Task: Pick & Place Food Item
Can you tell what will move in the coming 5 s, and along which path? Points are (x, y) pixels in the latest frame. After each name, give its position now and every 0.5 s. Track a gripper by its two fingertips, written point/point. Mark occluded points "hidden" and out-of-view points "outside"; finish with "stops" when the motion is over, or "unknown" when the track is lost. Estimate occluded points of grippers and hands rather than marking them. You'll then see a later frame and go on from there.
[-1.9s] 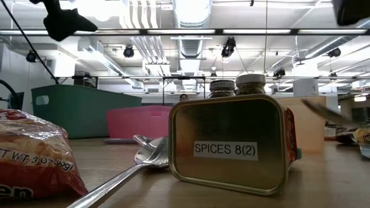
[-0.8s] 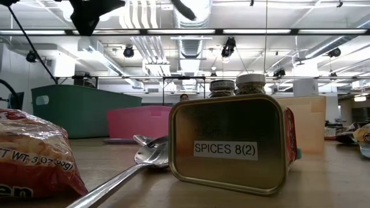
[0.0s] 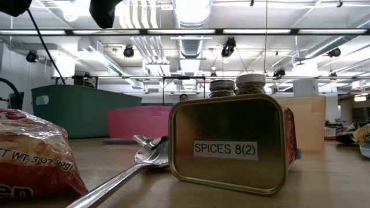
silver table knife: hidden hidden hidden hidden (143, 39) (147, 70) (155, 91) (163, 97) hidden hidden hidden
robot's left gripper: outside outside outside outside (148, 12)/(148, 12) (149, 80)/(149, 80) (160, 96)/(161, 96) (167, 95)/(167, 95) (171, 118)/(172, 118) (165, 122)/(166, 122) (161, 128)/(161, 128)
robot's right gripper: outside outside outside outside outside outside/(194, 2) outside outside/(232, 2) outside/(232, 4) (223, 4)/(231, 10) (223, 4)/(231, 10)

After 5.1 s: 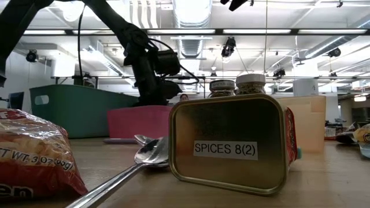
robot's left gripper: (161, 128)/(162, 128) (160, 131)/(161, 130) (157, 135)/(157, 135) (156, 135)/(160, 134) (150, 111)/(156, 107) (152, 69)/(152, 60) (117, 76)/(110, 73) (32, 85)/(2, 70) outside outside outside
robot's right gripper: (223, 5)/(231, 11) (231, 28)/(239, 31) (233, 43)/(241, 45) (234, 46)/(242, 47) (237, 40)/(244, 42) (247, 25)/(252, 30) (276, 44)/(281, 47) (277, 54)/(282, 60) (275, 53)/(281, 59) stops

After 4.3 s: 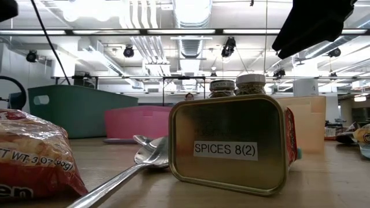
green spice tin: hidden hidden hidden hidden hidden (102, 26) (131, 20) (142, 14) (144, 11) stops
robot's left gripper: outside outside outside outside outside (77, 22)/(65, 17) (124, 23)/(118, 14) (127, 17)/(120, 6) (130, 14)/(123, 2) (132, 11)/outside (130, 9)/outside
robot's right gripper: (274, 51)/(279, 58) (274, 51)/(279, 58) (276, 56)/(281, 63) (274, 54)/(280, 62) (263, 39)/(268, 51) (228, 6)/(234, 24) (185, 12)/(195, 23) outside/(175, 6) outside/(169, 0) outside/(164, 4) outside/(155, 3)

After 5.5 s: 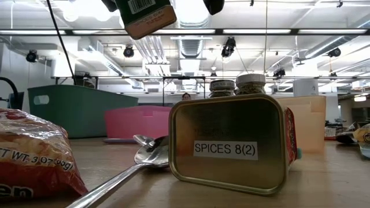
green spice tin: (144, 6) (146, 2) hidden hidden hidden hidden hidden hidden hidden (185, 0) (179, 0)
robot's left gripper: (129, 4)/outside outside outside outside outside outside outside outside outside outside outside

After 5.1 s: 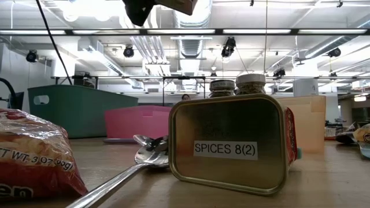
green spice tin: (178, 1) (179, 1) (199, 2) (232, 7) (253, 24) (263, 49) (272, 74) (268, 85) hidden hidden hidden
robot's left gripper: outside outside (174, 4)/outside (173, 10)/outside (164, 14)/outside (164, 15)/outside (162, 18)/outside (162, 18)/outside (162, 20)/outside stops
robot's right gripper: outside outside outside outside/(233, 2) (258, 16)/(261, 21) (268, 52)/(272, 55) (262, 74)/(266, 76) (254, 85)/(258, 88) (242, 102)/(246, 104) (244, 103)/(248, 106) (243, 103)/(250, 107)

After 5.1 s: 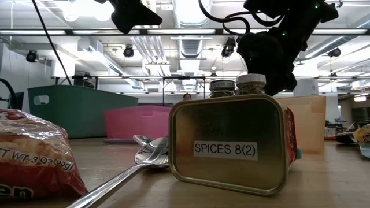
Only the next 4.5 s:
robot's left gripper: (160, 22)/outside (160, 22)/outside (159, 24)/outside (146, 23)/outside (124, 27)/outside (122, 33)/(109, 3) (120, 51)/(110, 30) (126, 89)/(122, 84) (103, 107)/(77, 79) (70, 134)/(53, 97)
robot's right gripper: (243, 102)/(250, 107) (241, 101)/(249, 106) (239, 85)/(247, 90) (270, 56)/(278, 59) (324, 84)/(332, 85) (351, 108)/(359, 105) (329, 89)/(334, 93) (308, 65)/(314, 71) (294, 51)/(298, 60) (292, 50)/(296, 59)

